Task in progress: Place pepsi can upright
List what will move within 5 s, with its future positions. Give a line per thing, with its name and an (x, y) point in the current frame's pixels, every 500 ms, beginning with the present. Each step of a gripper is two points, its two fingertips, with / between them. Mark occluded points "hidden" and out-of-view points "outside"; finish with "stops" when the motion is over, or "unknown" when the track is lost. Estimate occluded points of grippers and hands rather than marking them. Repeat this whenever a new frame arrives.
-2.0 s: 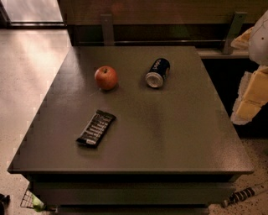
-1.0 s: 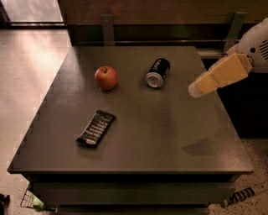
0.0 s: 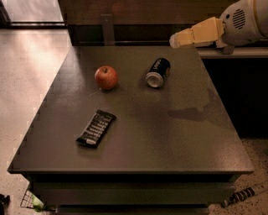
robot gripper: (172, 42)/(219, 45) (170, 41)/(217, 46) (157, 41)/(210, 48) (150, 47)/(206, 51) (141, 55)/(198, 57) (141, 60)/(195, 61) (140, 63)/(194, 64) (140, 63)/(192, 64) (140, 61)/(192, 65) (142, 60)/(193, 68) (144, 63)/(192, 72)

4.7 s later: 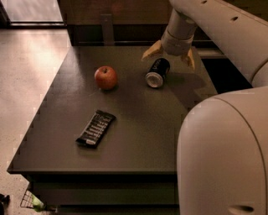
blue pepsi can: (158, 73) (158, 73) (160, 73) (163, 73) (167, 73) (171, 69) (175, 65) (184, 57) (186, 47) (181, 47) (176, 47)
robot gripper: (143, 59)/(193, 69) (145, 65)/(191, 74) (149, 69)/(186, 76) (152, 71)/(181, 75) (156, 74)/(176, 75) (160, 72)/(181, 71) (163, 69)/(186, 68) (171, 60)/(191, 57) (173, 49)/(184, 42) (169, 51)/(178, 43) (165, 52)/(173, 43)

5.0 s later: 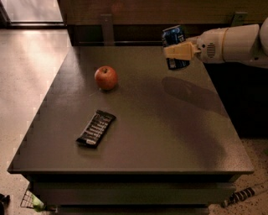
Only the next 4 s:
blue pepsi can: (176, 47) (171, 52) (166, 52) (164, 57) (165, 63) stops
robot gripper: (165, 52)/(173, 43) (162, 58)/(168, 46) (158, 60)/(163, 47) (157, 64)/(162, 51) (158, 69)/(163, 57) (158, 69)/(164, 58) (158, 70)/(164, 58) (158, 71)/(164, 59) (157, 73)/(164, 60)

